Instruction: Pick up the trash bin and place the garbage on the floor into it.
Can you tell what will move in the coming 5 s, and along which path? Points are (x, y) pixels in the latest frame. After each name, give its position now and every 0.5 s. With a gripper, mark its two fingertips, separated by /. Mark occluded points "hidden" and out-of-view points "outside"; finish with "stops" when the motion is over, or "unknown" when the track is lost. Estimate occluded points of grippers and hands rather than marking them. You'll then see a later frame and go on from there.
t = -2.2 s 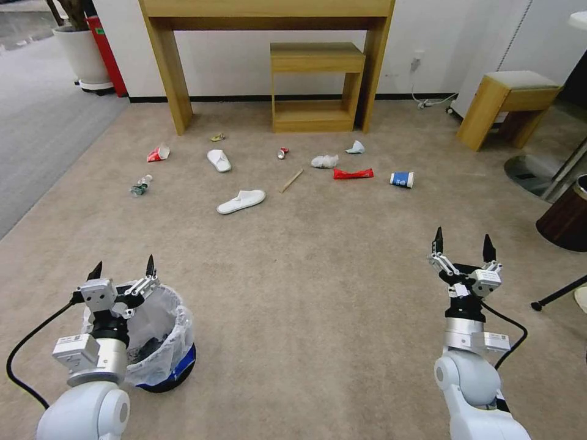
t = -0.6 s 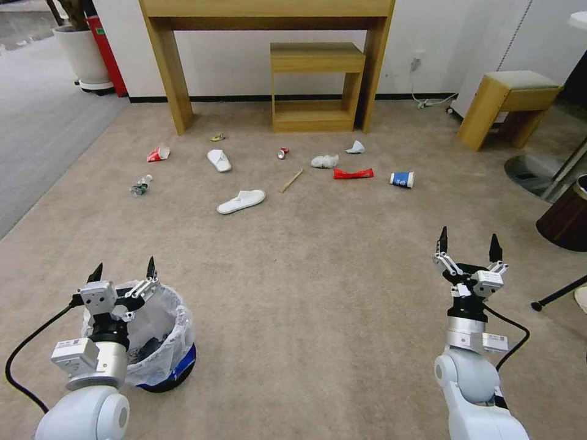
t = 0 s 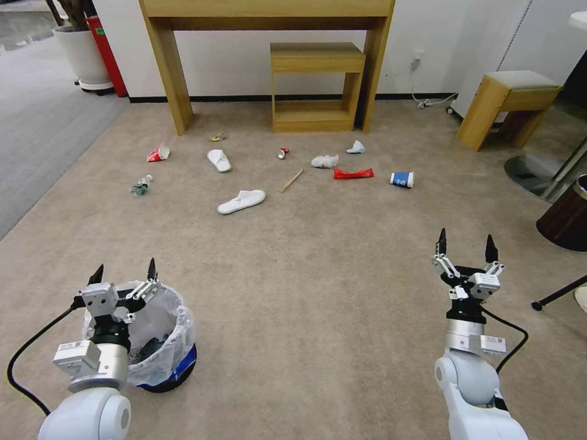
trash bin with white liner: (140, 336) (158, 336) (171, 336) (175, 336) (178, 336) (182, 336) stops
white slipper: (241, 202) (251, 202) (257, 202) (259, 202) (261, 202) stops
robot's left gripper: (104, 269)/(154, 262) (105, 270)/(156, 263) (106, 270)/(156, 263) (102, 272)/(153, 265) (99, 271)/(151, 263) (100, 270)/(151, 263) (102, 287)/(151, 278) (99, 299)/(147, 290) (99, 325)/(147, 314) (98, 322)/(146, 312) (113, 326)/(158, 315)

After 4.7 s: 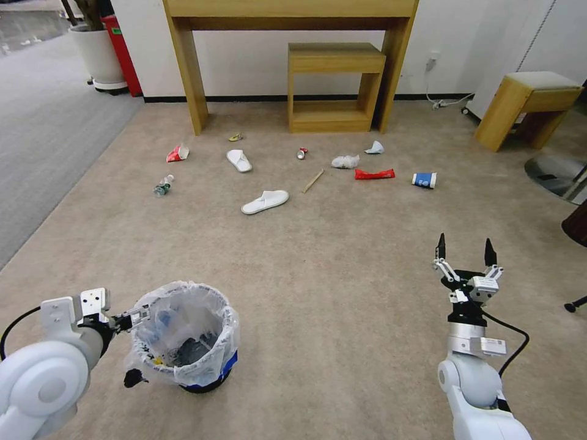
robot's left gripper: (101, 318)/(149, 308) (119, 332)/(163, 321) (122, 336)/(165, 323) (122, 338)/(164, 324) (128, 339)/(168, 325) (128, 344)/(167, 328) (127, 348)/(165, 332) (136, 349)/(157, 340) (147, 348)/(152, 346) (147, 347)/(152, 345) (145, 344)/(146, 344)
robot's right gripper: (487, 241)/(442, 236) (485, 243)/(442, 239) (482, 243)/(441, 239) (480, 244)/(442, 240) (479, 245)/(441, 241) (476, 246)/(439, 242) stops

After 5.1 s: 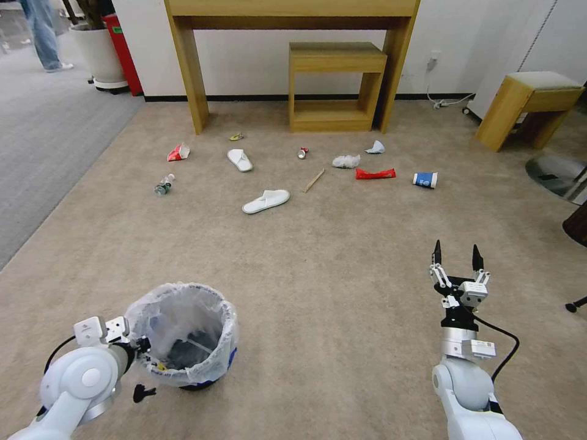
trash bin with white liner: (181, 335) (172, 328) (172, 324) stops
white slipper: (266, 202) (266, 202) (266, 202) (271, 202) (284, 202) (299, 202) (312, 202) (326, 202) (336, 202) (342, 202) (345, 206)
robot's left gripper: (144, 343)/(144, 343) (136, 335)/(136, 335) (138, 331)/(138, 331) stops
robot's right gripper: (474, 248)/(437, 244) (473, 249)/(436, 245) (479, 248)/(441, 244) (477, 249)/(439, 245) (474, 251)/(437, 247) (472, 252)/(435, 249) (469, 252)/(433, 249) (466, 252)/(432, 249) (467, 252)/(430, 250) (471, 254)/(425, 251) (471, 253)/(425, 251)

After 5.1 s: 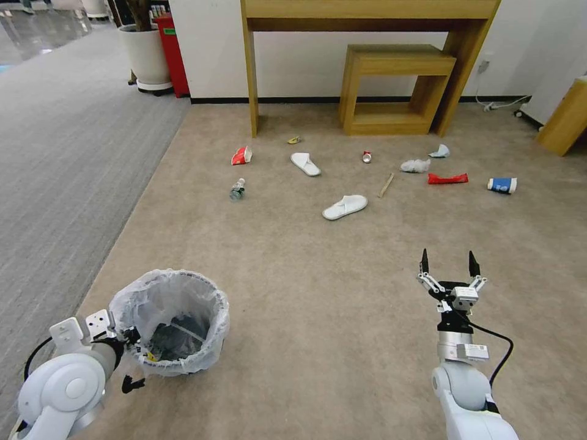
trash bin with white liner: (170, 323) (169, 324) (169, 322) (169, 322) (169, 322) (169, 322) (168, 321) (167, 321) (164, 322) (156, 321) (157, 319)
white slipper: (346, 207) (347, 215) (348, 222) (351, 231) (353, 241) (356, 255) (360, 270) (364, 287) (369, 308) (373, 331) (377, 352)
robot's left gripper: (135, 330)/(135, 330) (135, 331)/(135, 331) (135, 330)/(135, 330) (135, 330)/(135, 330) (135, 330)/(135, 330) (134, 329)/(134, 329) (134, 329)/(134, 329) (134, 329)/(134, 329) (130, 329)/(130, 329) (120, 330)/(121, 330) (122, 330)/(122, 329)

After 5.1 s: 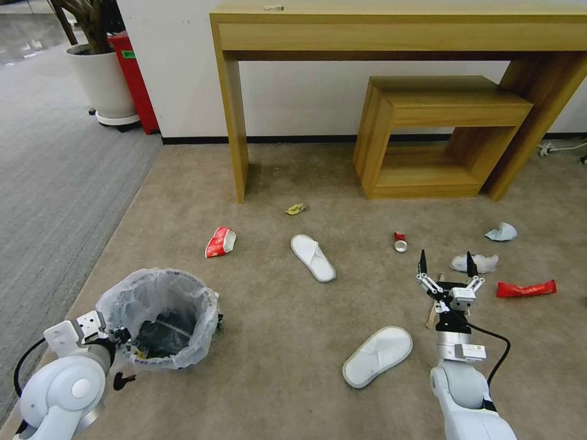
trash bin with white liner: (158, 319) (151, 319) (137, 324) stops
robot's left gripper: (122, 329)/(123, 329) (115, 329)/(115, 329) (101, 335)/(101, 335) (94, 337)/(94, 337) (97, 334)/(97, 334) (98, 333)/(99, 333) (103, 334)/(103, 334) (101, 334)/(101, 334) stops
robot's right gripper: (468, 254)/(423, 252) (470, 256)/(424, 254) (469, 261)/(424, 259) (469, 266)/(425, 264) (471, 271)/(427, 268) (465, 287)/(422, 291) (456, 296)/(420, 313) (440, 305)/(411, 328) (424, 323)/(400, 348) (400, 340)/(383, 371) (403, 339)/(386, 368)

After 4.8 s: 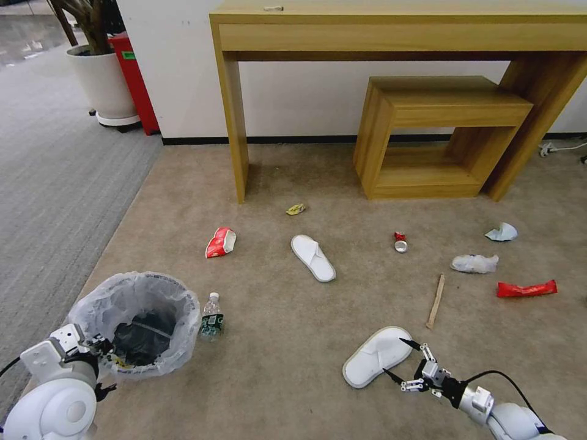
trash bin with white liner: (134, 325) (133, 323) (134, 322) (134, 321) (134, 320) (134, 318) (135, 317) (135, 315) (137, 314) (139, 313) (138, 310)
white slipper: (378, 357) (378, 357) (378, 357) (378, 356) (378, 355) (378, 353) (378, 352) (370, 346) stops
robot's left gripper: (99, 337)/(99, 337) (98, 334)/(98, 334) (99, 334)/(99, 334) (99, 334)/(99, 334) (98, 332)/(98, 332) (100, 330)/(100, 330) (100, 328)/(100, 328) (99, 326)/(99, 326) (101, 326)/(101, 326) (104, 323)/(104, 323) (103, 319)/(103, 319)
robot's right gripper: (401, 340)/(384, 370) (410, 341)/(392, 368) (408, 340)/(391, 367) (401, 340)/(385, 366) (400, 338)/(384, 363) (407, 327)/(390, 351) (400, 322)/(384, 345) (384, 314)/(368, 337) (376, 317)/(361, 340) (380, 329)/(361, 351) (385, 330)/(361, 345)

